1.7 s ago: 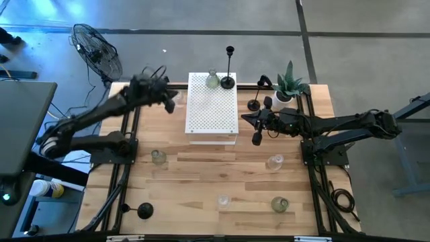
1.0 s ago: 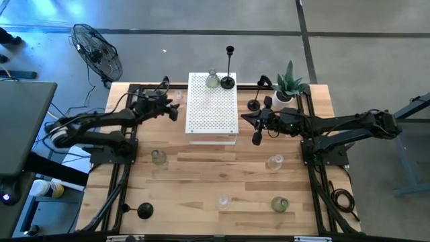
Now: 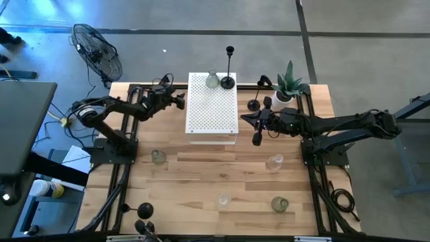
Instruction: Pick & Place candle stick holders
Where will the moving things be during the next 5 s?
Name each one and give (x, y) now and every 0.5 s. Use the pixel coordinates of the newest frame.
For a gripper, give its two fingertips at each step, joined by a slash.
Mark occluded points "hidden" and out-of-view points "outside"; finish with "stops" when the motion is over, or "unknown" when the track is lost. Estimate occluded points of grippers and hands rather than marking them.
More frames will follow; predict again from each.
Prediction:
clear glass bud vase: (179, 99) (177, 98) (174, 96) (172, 86) (185, 79) (192, 79) stops
robot's left gripper: (176, 90)/(185, 94) (179, 90)/(184, 92) (173, 88)/(178, 91) (166, 78)/(170, 81) (188, 68)/(192, 71) (193, 66)/(197, 70) (196, 69)/(200, 73) (196, 70)/(200, 75) (196, 68)/(202, 74) (193, 62)/(200, 70) (180, 77)/(181, 79)

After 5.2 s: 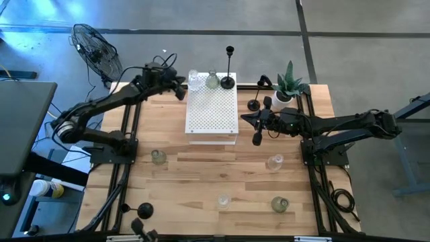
robot's left gripper: (185, 78)/(185, 78) (189, 77)/(189, 78) (183, 79)/(184, 79) (181, 105)/(181, 106) (180, 110)/(180, 110) (180, 111)/(180, 112) (181, 113)/(181, 114) (182, 119)/(182, 120) (178, 126)/(178, 127) (169, 149)/(169, 150) (154, 157)/(154, 157)
robot's right gripper: (240, 116)/(240, 116) (240, 117)/(240, 117) (240, 117)/(240, 117) (242, 131)/(242, 131) (249, 154)/(249, 154) (246, 162)/(248, 157) (243, 154)/(244, 151) (239, 153)/(239, 153) (238, 149)/(238, 149) stops

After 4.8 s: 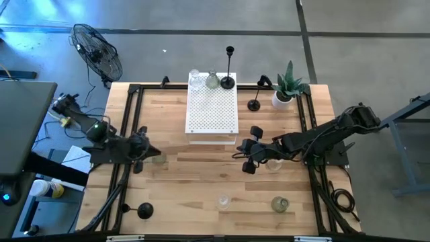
black candlestick holder: (139, 210) (139, 210) (139, 210) (139, 210) (139, 210) (139, 210) (139, 210) (139, 210) (140, 210) (141, 209) (152, 201)
robot's left gripper: (161, 152)/(161, 153) (144, 171)/(144, 171) (134, 185)/(134, 186) (133, 196)/(129, 202) (136, 200)/(132, 207) (136, 201)/(132, 208) (135, 203)/(131, 210) (138, 206)/(133, 213) (136, 207)/(131, 214) (140, 205)/(137, 210) (145, 199)/(145, 200)

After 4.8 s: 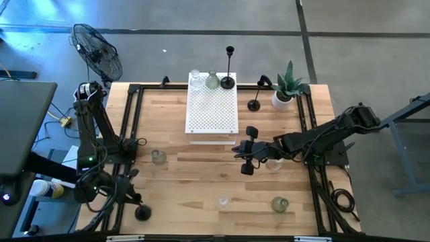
black candlestick holder: (142, 208) (166, 190) (191, 171) (215, 152) stops
robot's left gripper: (142, 204)/(141, 205) (158, 182)/(158, 183) (191, 159)/(191, 160) (214, 144)/(214, 145) (215, 144)/(215, 145) (214, 145)/(214, 150) (195, 140)/(195, 142) (184, 132)/(184, 133) stops
robot's right gripper: (232, 150)/(232, 150) (231, 150)/(231, 150) (231, 150)/(231, 150) (231, 150)/(231, 150) (231, 150)/(231, 150) (231, 151)/(231, 151) (230, 154)/(230, 154) (223, 149)/(225, 144) (215, 153)/(217, 144) (214, 149)/(215, 144) (214, 147)/(214, 146)

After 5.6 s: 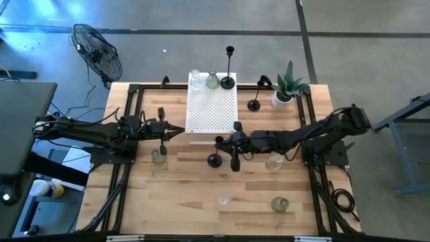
black candlestick holder: (216, 154) (226, 119) (230, 97) (231, 83) stops
robot's left gripper: (185, 129)/(185, 130) (185, 129)/(185, 130) (185, 129)/(185, 130) (185, 129)/(185, 130) (185, 129)/(185, 130) (185, 129)/(185, 130) (185, 129)/(185, 130) (185, 129)/(185, 130) (183, 131)/(183, 132) (159, 146)/(160, 150) (155, 145)/(158, 157)
robot's right gripper: (215, 147)/(215, 147) (229, 122)/(229, 121) (232, 76)/(233, 75) (231, 73)/(231, 72) (228, 73)/(229, 72) (229, 72)/(229, 71) (227, 73)/(231, 68) (237, 79)/(241, 73) (241, 114)/(241, 113) (241, 123)/(241, 123) (240, 125)/(241, 125)

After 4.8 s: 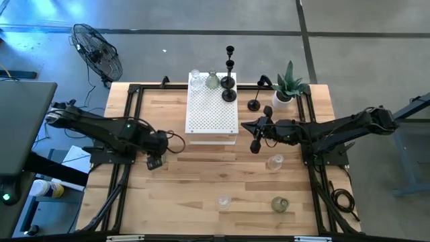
green glass bud vase: (159, 157) (159, 157) (159, 157) (167, 151) (186, 137) (205, 122) (214, 102) (213, 97) stops
robot's left gripper: (157, 147)/(160, 156) (154, 145)/(158, 157) (155, 148)/(158, 157) (160, 151)/(163, 158) (173, 148)/(174, 156) (199, 113)/(200, 121) (209, 93)/(210, 101) (210, 89)/(211, 97) (208, 90)/(210, 97) (206, 88)/(208, 96) (208, 94)/(209, 101)

